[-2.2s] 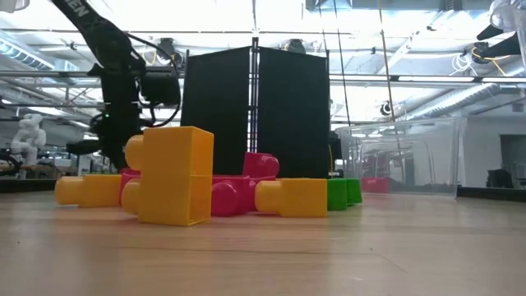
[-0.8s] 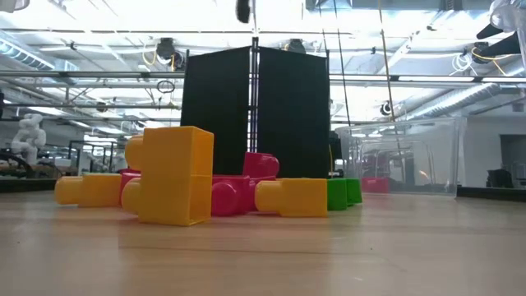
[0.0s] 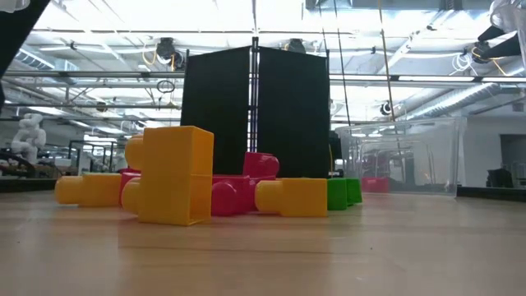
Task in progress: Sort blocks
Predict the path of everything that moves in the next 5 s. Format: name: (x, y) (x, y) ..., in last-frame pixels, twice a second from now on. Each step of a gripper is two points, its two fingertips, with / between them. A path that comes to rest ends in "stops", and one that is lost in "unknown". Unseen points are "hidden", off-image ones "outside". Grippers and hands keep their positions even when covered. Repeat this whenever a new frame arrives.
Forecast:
yellow two-stud block: (171, 176) (171, 176) (171, 176) (171, 176) (171, 176) (172, 176) (179, 173) (187, 201) (173, 207) stops
robot's left gripper: outside outside outside outside outside (193, 72)/(152, 57) (196, 152)/(156, 159) (214, 171)/(181, 178) (210, 142)/(179, 132) (204, 112)/(180, 86) (201, 108)/(237, 73)

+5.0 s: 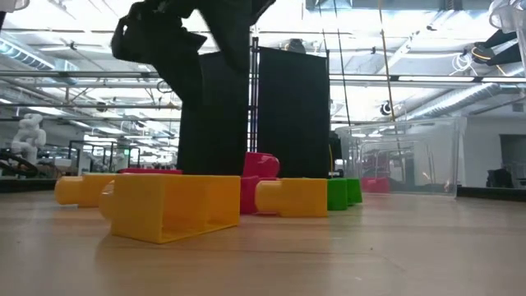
yellow two-stud block: (173, 207) (173, 207) (162, 201) (162, 203) (255, 129) (347, 55) (403, 11) hidden hidden hidden hidden
robot's left gripper: (201, 108)/(237, 73) (174, 152)/(225, 131) (140, 202)/(194, 193) (148, 221)/(184, 220) (237, 173)/(259, 166) (356, 51)/(378, 34) outside outside outside outside outside

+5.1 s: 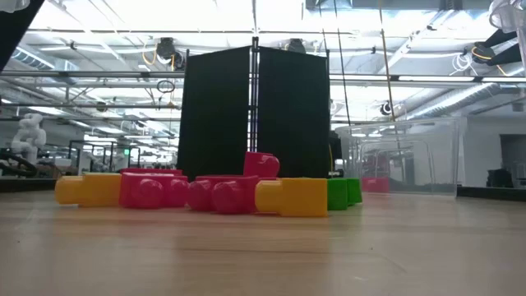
red two-stud block: (260, 180) (260, 180) (260, 180) (260, 180) (260, 180) (260, 180) (260, 180) (260, 180) (259, 180) (263, 172) (290, 132)
robot's left gripper: outside outside outside (283, 76)/(300, 71) (286, 74)/(299, 69) (267, 64)/(278, 59) (241, 45)/(252, 37) (256, 108)/(269, 104) (260, 128)/(277, 124) (257, 177)/(280, 181) (255, 186)/(271, 189)

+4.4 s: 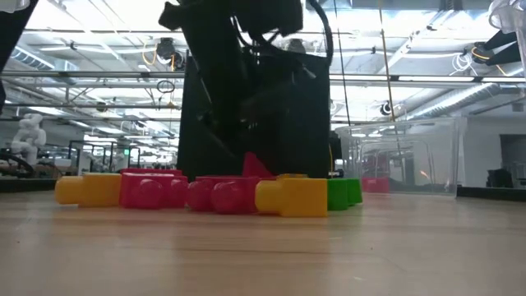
red two-stud block: (258, 180) (285, 140) (311, 100) (334, 59) (342, 15) (347, 34) (352, 53) (357, 68) (362, 79) (370, 125) (375, 164)
robot's left gripper: (256, 172)/(276, 174) (259, 180)/(279, 184) (275, 166)/(286, 166) (344, 52)/(355, 46) (346, 15)/(353, 5) (379, 39)/(387, 28) (356, 56)/(362, 47) (358, 73)/(365, 65) (365, 79)/(372, 70) (368, 86)/(375, 77) (365, 87)/(379, 69)

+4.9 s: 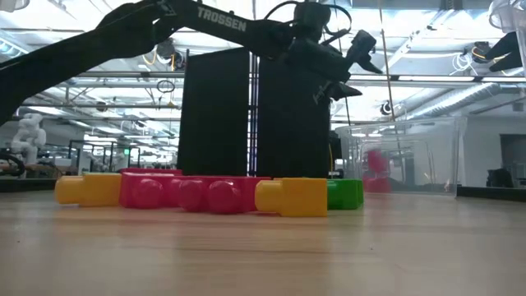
red two-stud block: (376, 162) (371, 173) (365, 184) stops
small yellow block: (90, 190) (90, 190) (90, 190) (90, 190) (90, 190) (90, 190) (75, 191) stops
small yellow block: (292, 197) (292, 197) (292, 197) (292, 197) (292, 197) (292, 197) (292, 197) (376, 201) (433, 203) stops
red two-stud block: (219, 195) (219, 195) (219, 195) (219, 195) (219, 195) (219, 195) (219, 195) (241, 198) (256, 200) stops
red two-stud block: (154, 191) (154, 191) (154, 191) (154, 191) (154, 191) (154, 191) (152, 192) (173, 193) (187, 193) stops
wide red block: (150, 186) (150, 186) (150, 186) (150, 186) (150, 186) (150, 186) (139, 186) (160, 187) (173, 187) stops
long green block: hidden hidden hidden hidden hidden hidden hidden (155, 185) (171, 186) stops
robot's left gripper: (365, 89)/(378, 72) (370, 13)/outside (285, 52)/(297, 39) (226, 95)/(234, 92) (164, 124)/(181, 123) (167, 160)/(186, 162) (157, 202)/(172, 210) (194, 177)/(195, 177) (207, 117)/(207, 117) (209, 123)/(223, 118) (258, 52)/(272, 38)

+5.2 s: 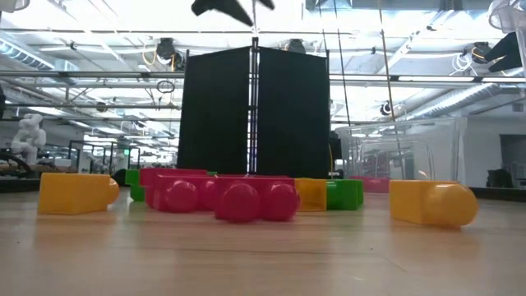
long green block: (171, 186) (171, 186) (171, 186) (171, 186) (171, 186) (171, 186) (171, 186) (179, 144) (190, 92) hidden hidden
robot's left gripper: (255, 28)/(268, 15) outside (179, 47)/(192, 37) (183, 108)/(199, 102) (165, 147)/(181, 146) (167, 152)/(183, 149) (158, 179)/(173, 181) (163, 195)/(170, 197) (192, 145)/(196, 146) outside outside
robot's right gripper: (486, 60)/(490, 69) (481, 28)/(478, 45) (484, 18)/(477, 35) (481, 22)/(475, 38) (481, 22)/(475, 38) (481, 21)/(475, 38) (481, 22)/(476, 38) (481, 23)/(476, 39) (484, 30)/(479, 45) stops

